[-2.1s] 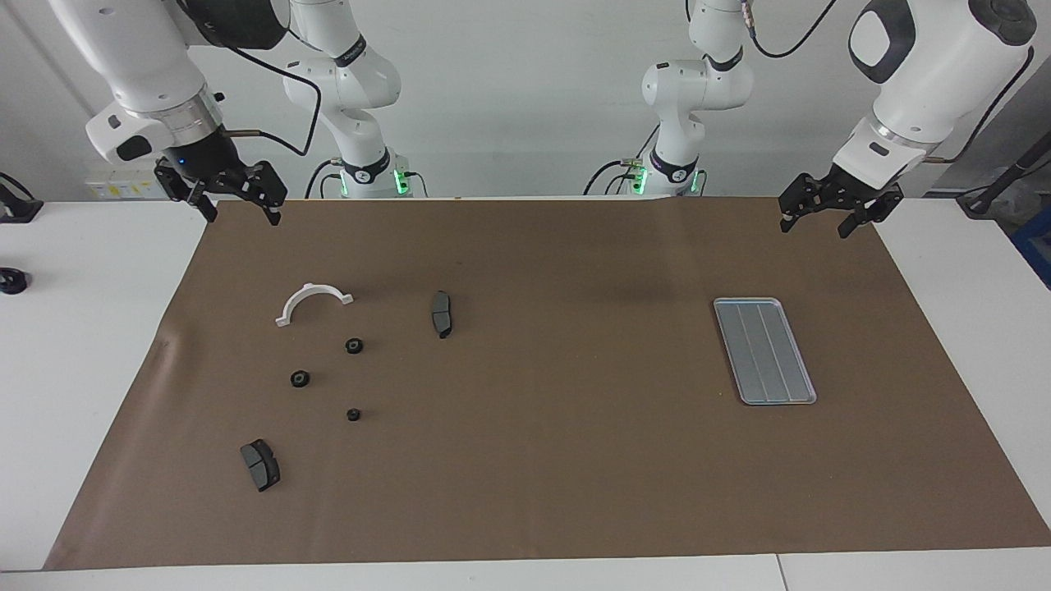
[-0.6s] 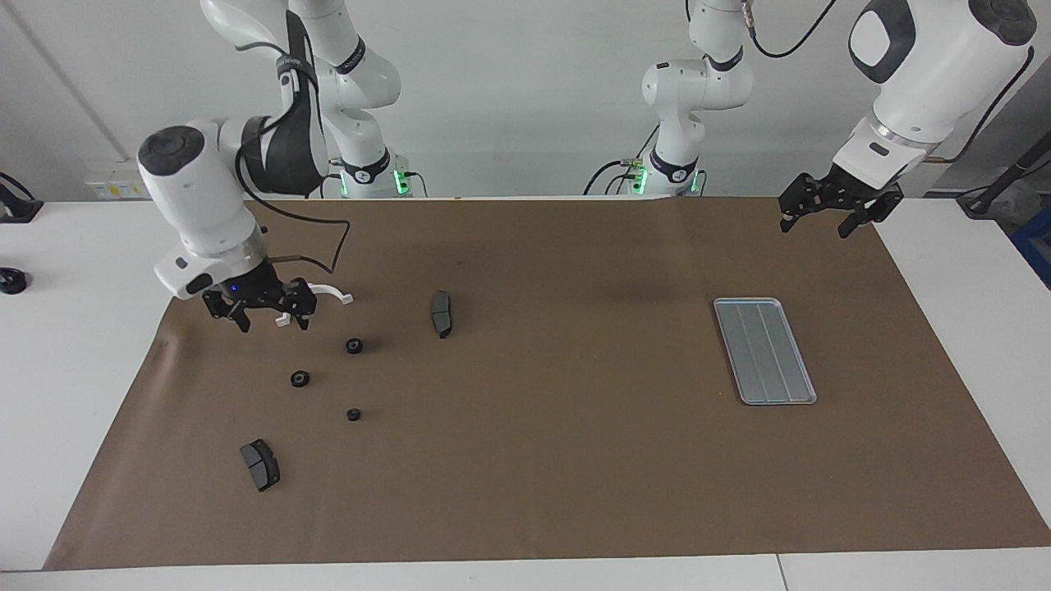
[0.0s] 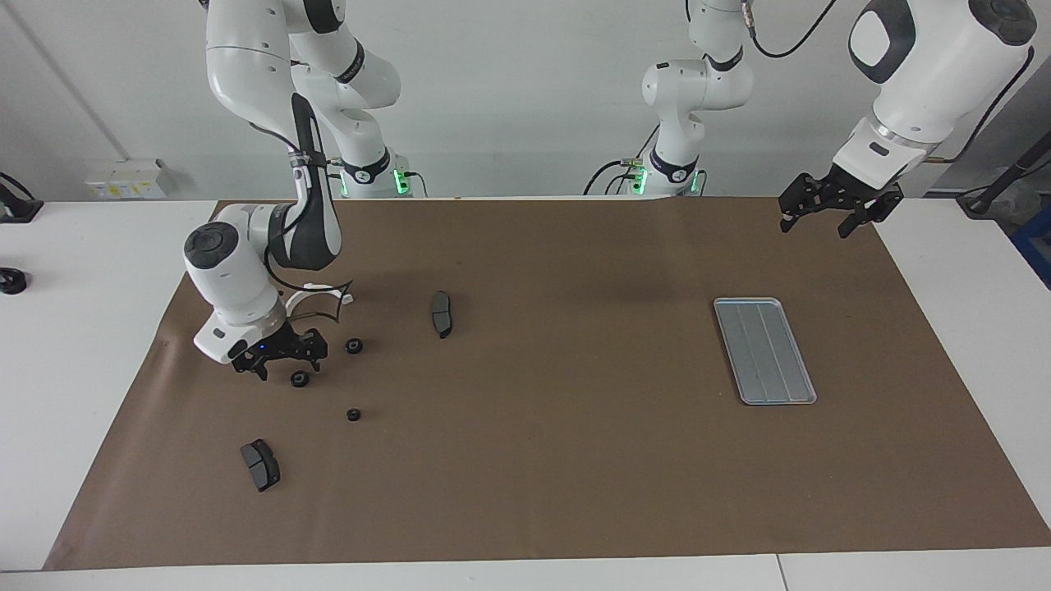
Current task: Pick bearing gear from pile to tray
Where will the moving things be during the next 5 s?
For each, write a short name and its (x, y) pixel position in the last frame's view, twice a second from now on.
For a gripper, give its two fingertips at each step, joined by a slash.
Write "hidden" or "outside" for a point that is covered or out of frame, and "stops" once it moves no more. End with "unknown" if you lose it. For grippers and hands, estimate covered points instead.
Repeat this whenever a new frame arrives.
black bearing gear: (300, 379) (300, 379) (300, 379) (301, 379) (320, 374) (425, 362) (519, 368) (538, 382) stops
robot's left gripper: (785, 229)/(838, 233) (785, 229)/(838, 233) (785, 229)/(838, 233) (785, 229)/(838, 233) (785, 229)/(838, 233) (785, 229)/(838, 233) (785, 229)/(838, 233) (785, 229)/(838, 233) (785, 229)/(838, 233) (783, 229)/(837, 234) (732, 256)/(788, 266)
robot's right gripper: (267, 376)/(315, 368) (276, 383)/(314, 377) (285, 382)/(317, 377) (293, 382)/(311, 379) (312, 375)/(331, 373) (436, 357)/(454, 358) (530, 376)/(547, 378) (533, 383)/(555, 387) (469, 390)/(517, 398) (347, 360)/(398, 358) (325, 354)/(370, 341)

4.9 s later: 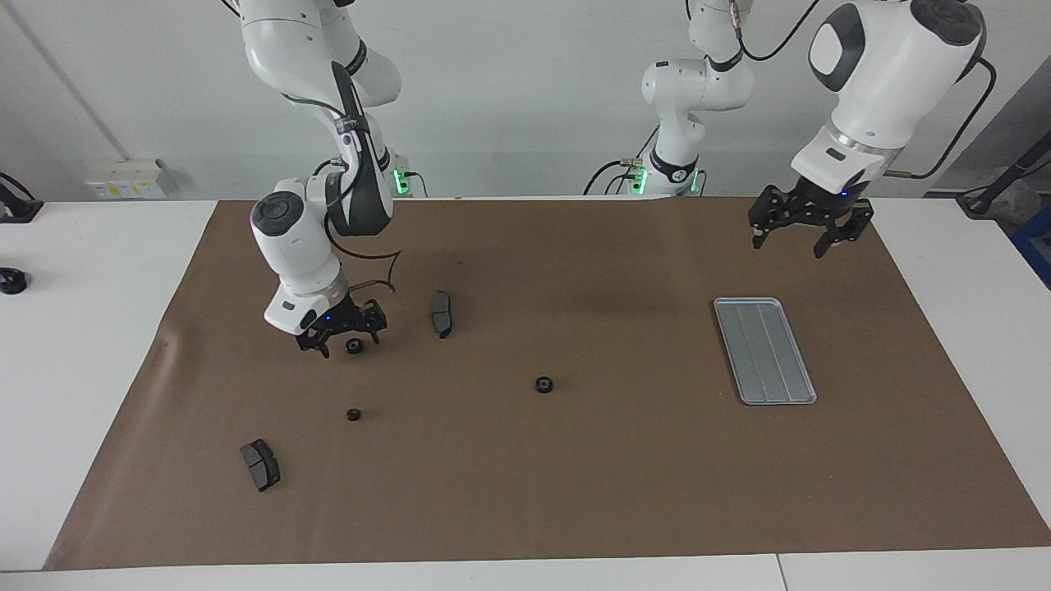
black bearing gear: (544, 386) (544, 386) (544, 386) (544, 386) (544, 386) (544, 386) (546, 386) (553, 383) (571, 375) (639, 360) (752, 330)
black bearing gear: (355, 346) (355, 346) (355, 346) (355, 347) (352, 351) (364, 351) (385, 352) (384, 353) (387, 355) (440, 371) (552, 402)
robot's left gripper: (756, 246)/(812, 254) (667, 299)/(720, 309) (597, 340)/(646, 348) (551, 372)/(598, 376) (539, 377)/(586, 378) (528, 385)/(572, 385) (529, 391)/(565, 389) (542, 387)/(557, 386) (574, 376)/(589, 374) (683, 350)/(699, 348) (743, 335)/(758, 334)
robot's right gripper: (329, 354)/(375, 342) (331, 351)/(373, 338) (340, 347)/(362, 340) (348, 347)/(364, 342) (341, 350)/(358, 349) (357, 349)/(375, 349) (379, 348)/(396, 349) (377, 349)/(394, 349) (380, 351)/(398, 352) (493, 369)/(509, 371) (544, 401)/(560, 401)

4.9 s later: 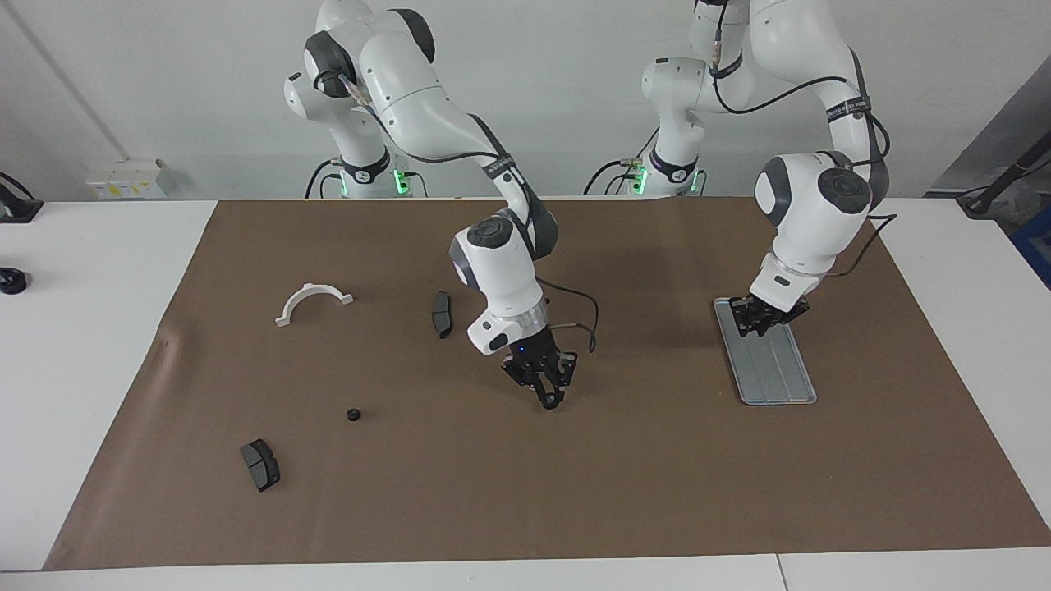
black bearing gear: (552, 401) (550, 410) (550, 410) (550, 410) (550, 410) (550, 410) (550, 410) (550, 410) (550, 410) (554, 410) (597, 400)
small black bearing gear: (353, 415) (353, 415) (353, 415) (353, 415) (353, 415) (353, 415) (353, 415) (354, 413) (355, 389) (365, 382) (405, 379)
robot's left gripper: (740, 333)/(755, 332) (751, 336)/(765, 335) (737, 332)/(760, 330) (724, 330)/(770, 330) (660, 343)/(710, 348) (591, 378)/(640, 379) (555, 396)/(603, 396) (535, 414)/(581, 411) (530, 413)/(572, 410) (532, 412)/(561, 410) (564, 410)/(581, 408)
robot's right gripper: (542, 399)/(558, 399) (517, 406)/(559, 406) (379, 400)/(431, 400) (325, 402)/(376, 395) (330, 412)/(376, 405) (340, 413)/(363, 410) (346, 415)/(359, 413) (347, 415)/(360, 414) (349, 386)/(362, 386) (355, 382)/(367, 382) (365, 381)/(378, 381)

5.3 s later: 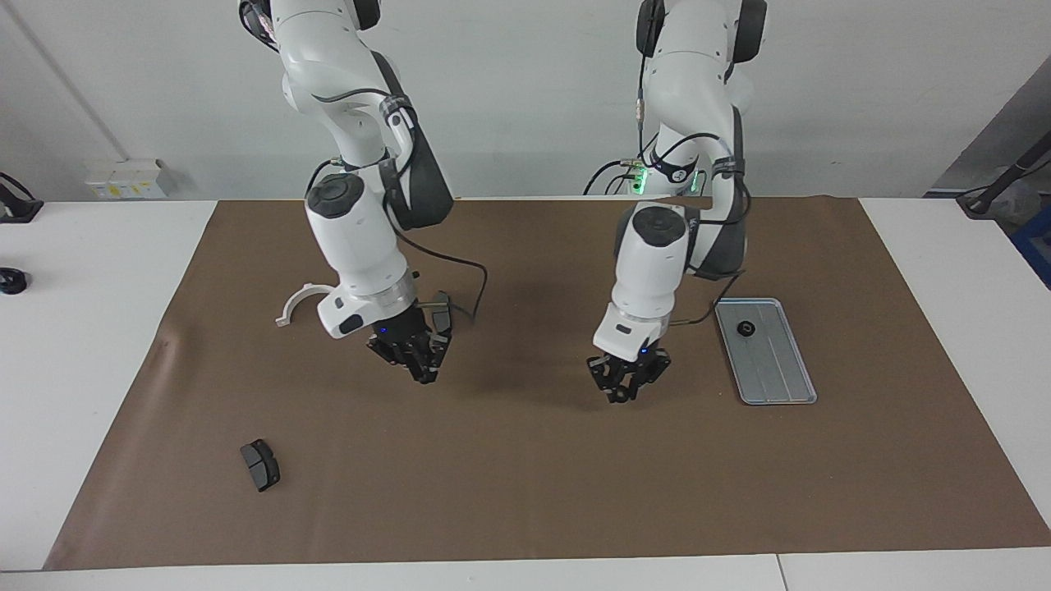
black bearing gear: (619, 396) (727, 356) (771, 336) stops
small black bearing gear: (425, 378) (509, 383) (547, 396) (549, 410) stops
robot's left gripper: (607, 399)/(624, 396) (743, 349)/(760, 348) (769, 337)/(785, 337) (759, 333)/(774, 333) (756, 329)/(797, 330) (706, 335)/(753, 340) (612, 364)/(660, 365) (562, 401)/(609, 398) (540, 410)/(586, 406) (532, 417)/(567, 413) (546, 416)/(557, 415)
robot's right gripper: (415, 377)/(427, 378) (510, 381)/(522, 381) (543, 404)/(562, 404) (479, 422)/(526, 424) (340, 380)/(392, 388) (248, 328)/(301, 337) (212, 247)/(269, 251) (216, 238)/(272, 241) (221, 223)/(280, 225) (215, 211)/(274, 213) (222, 212)/(281, 213)

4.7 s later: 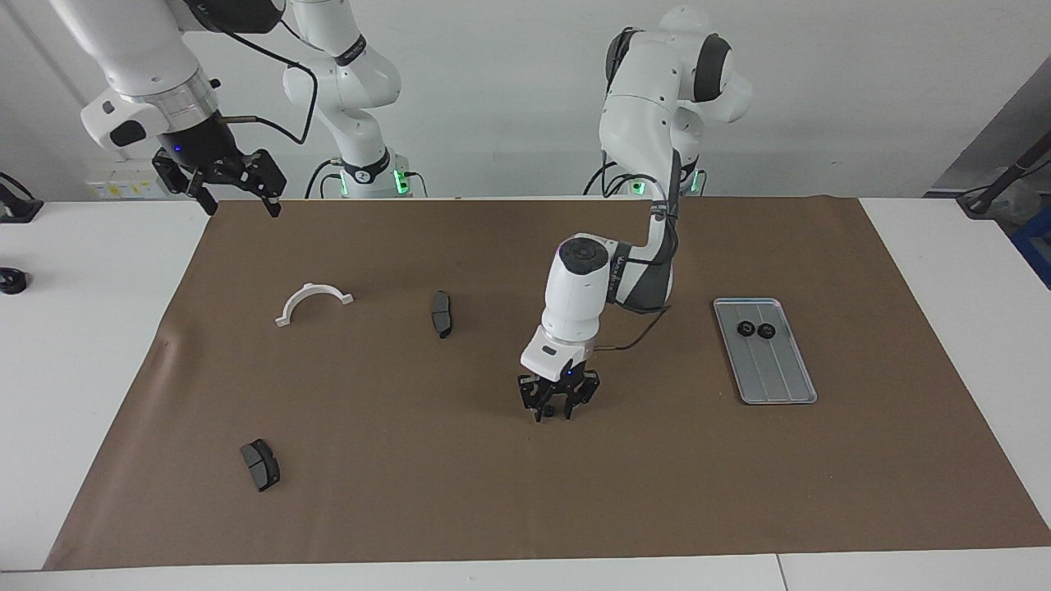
small black bearing gear: (549, 410) (555, 413) (596, 399) (701, 369) (733, 362) (758, 365) stops
robot's left gripper: (537, 417)/(564, 415) (547, 416)/(558, 415) (583, 404)/(594, 403) (692, 371)/(703, 371) (735, 362)/(746, 362) (755, 369)/(765, 369) (750, 372)/(773, 372) (752, 356)/(795, 359) (784, 300)/(836, 309) (815, 278)/(871, 286) (806, 256)/(861, 267)

